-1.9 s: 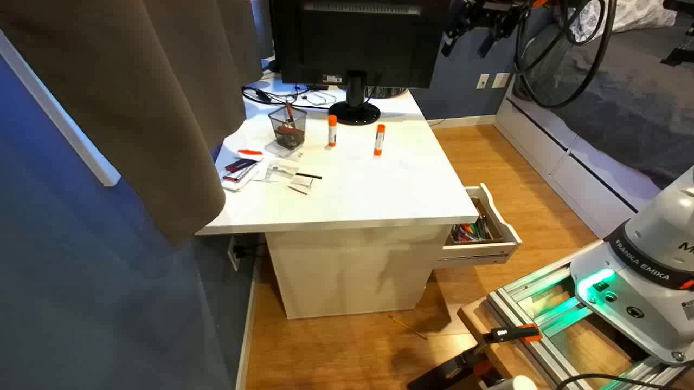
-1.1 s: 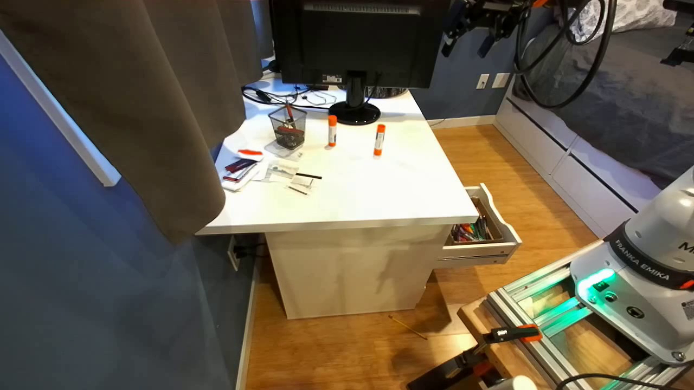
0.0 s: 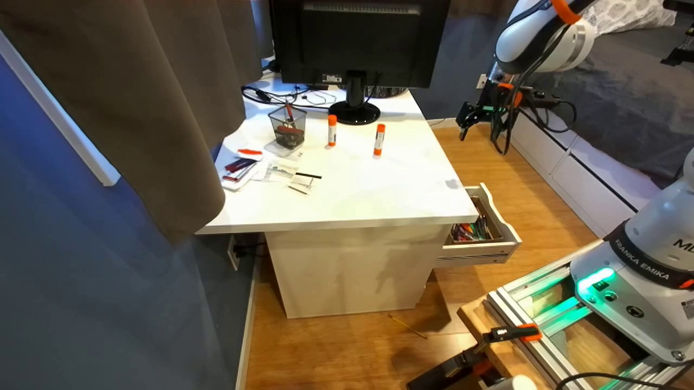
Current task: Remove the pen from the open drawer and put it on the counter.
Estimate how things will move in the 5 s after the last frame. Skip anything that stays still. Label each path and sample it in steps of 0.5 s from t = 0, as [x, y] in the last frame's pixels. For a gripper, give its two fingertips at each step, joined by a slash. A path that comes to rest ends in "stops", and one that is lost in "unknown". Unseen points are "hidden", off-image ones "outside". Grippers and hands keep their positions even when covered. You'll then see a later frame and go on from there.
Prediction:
gripper: [491, 140]/[463, 138] [493, 166]/[466, 165] [492, 165]/[465, 164] [504, 176]/[478, 176] [498, 200]/[476, 198] [483, 214]/[461, 210] [482, 214]/[461, 210] [479, 219]/[458, 216] [470, 224]/[456, 222] [464, 227]/[453, 225] [459, 226]/[456, 225]

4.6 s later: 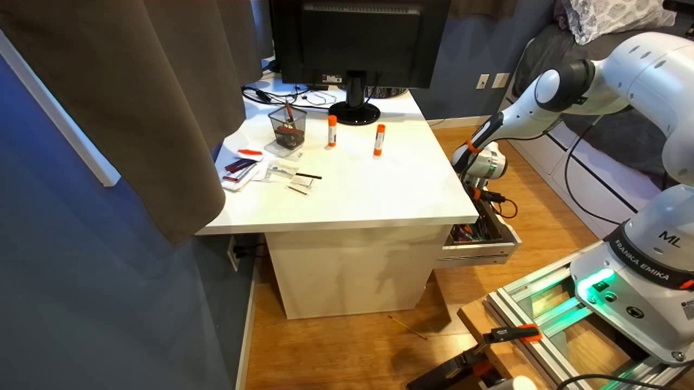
purple pen: [477, 230] [477, 230] [477, 230] [476, 227] [482, 221] [490, 207] [499, 192] [496, 179] [474, 142] [446, 140] [425, 151]
gripper: [463, 227]/[453, 225] [459, 226]/[456, 225] [461, 226]/[458, 225] [468, 222]/[465, 221] [482, 212]/[479, 211] [495, 192]/[492, 192] [497, 180]/[494, 179] [494, 171]/[491, 170] [470, 128]/[467, 127] [441, 129]/[438, 128] [420, 142]/[418, 141]

